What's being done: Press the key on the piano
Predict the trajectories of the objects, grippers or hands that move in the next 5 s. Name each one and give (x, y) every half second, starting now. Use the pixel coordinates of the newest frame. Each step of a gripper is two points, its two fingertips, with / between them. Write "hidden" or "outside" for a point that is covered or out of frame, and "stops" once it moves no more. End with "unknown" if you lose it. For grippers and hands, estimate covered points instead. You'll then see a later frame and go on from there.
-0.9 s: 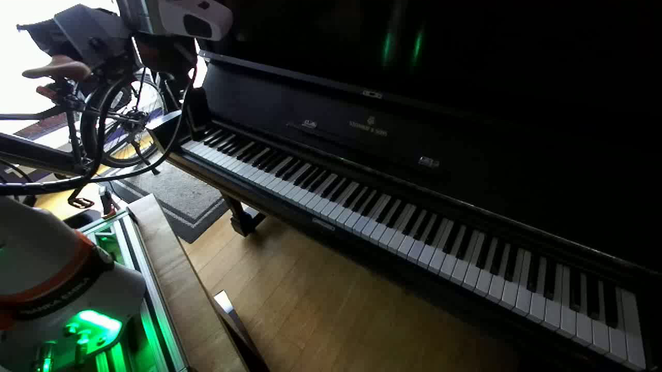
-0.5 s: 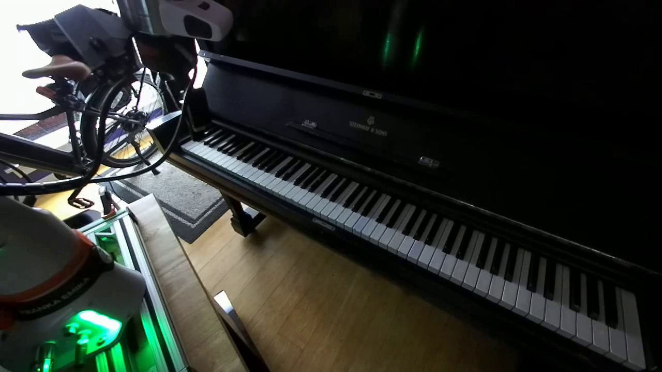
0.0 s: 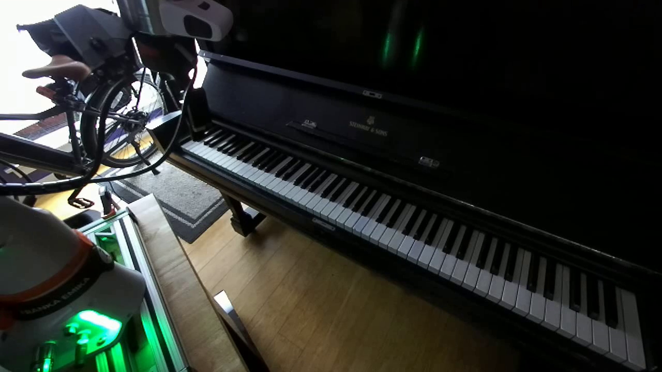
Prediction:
gripper: (199, 140)/(175, 114) (215, 141)/(193, 116) (268, 156)/(248, 136) (276, 158)/(256, 138) (276, 158)/(256, 138) (278, 162)/(257, 143) (302, 178)/(278, 160) (316, 191)/(297, 179) (326, 193)/(322, 191) (332, 192)/(332, 192) (335, 191)/(335, 191)

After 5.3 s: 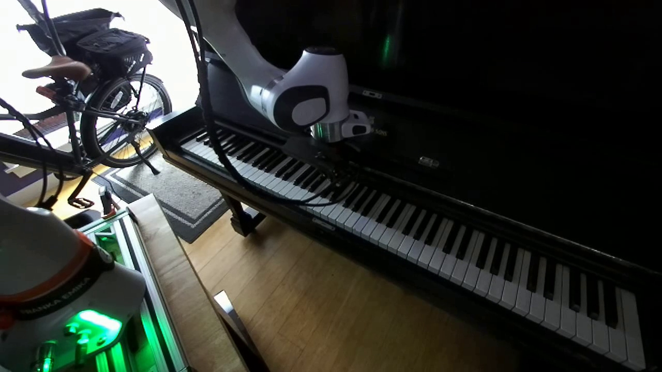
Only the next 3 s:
gripper: (336, 191)/(335, 191) (338, 191)/(337, 191) (337, 193)/(337, 193) (338, 192)/(338, 192) (346, 184)/(340, 181) (352, 171)/(330, 162) (347, 161)/(318, 147)

